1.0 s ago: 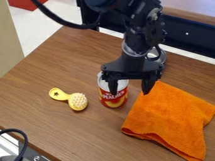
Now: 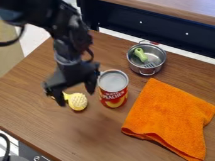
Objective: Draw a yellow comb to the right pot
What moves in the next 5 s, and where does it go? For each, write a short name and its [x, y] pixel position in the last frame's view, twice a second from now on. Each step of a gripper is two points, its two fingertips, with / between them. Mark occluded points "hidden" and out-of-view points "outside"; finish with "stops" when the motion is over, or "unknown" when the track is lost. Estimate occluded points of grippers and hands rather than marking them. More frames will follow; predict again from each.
yellow brush: [70, 99] [70, 98] [67, 96] [64, 97] [63, 97] [59, 92] [92, 78] [134, 62] [169, 57] [191, 65] [196, 74]
black robot gripper: [62, 106]/[91, 94] [66, 113]/[87, 97] [70, 116]/[86, 97] [69, 112]/[82, 96] [70, 110]/[81, 96] [66, 105]/[78, 91] [100, 92]/[112, 79] [144, 78]/[156, 65] [178, 73]/[190, 60] [198, 82]/[210, 69] [200, 87]/[214, 74]

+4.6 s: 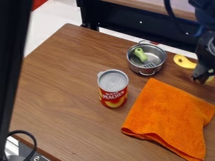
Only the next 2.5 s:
yellow brush: [196, 67] [197, 75] [198, 83] [198, 86] stops
black robot gripper: [202, 84]/[214, 71] [200, 88]/[214, 75] [197, 92]/[214, 78] [190, 90]/[211, 74] [173, 88]/[197, 73] [124, 94]/[150, 81]

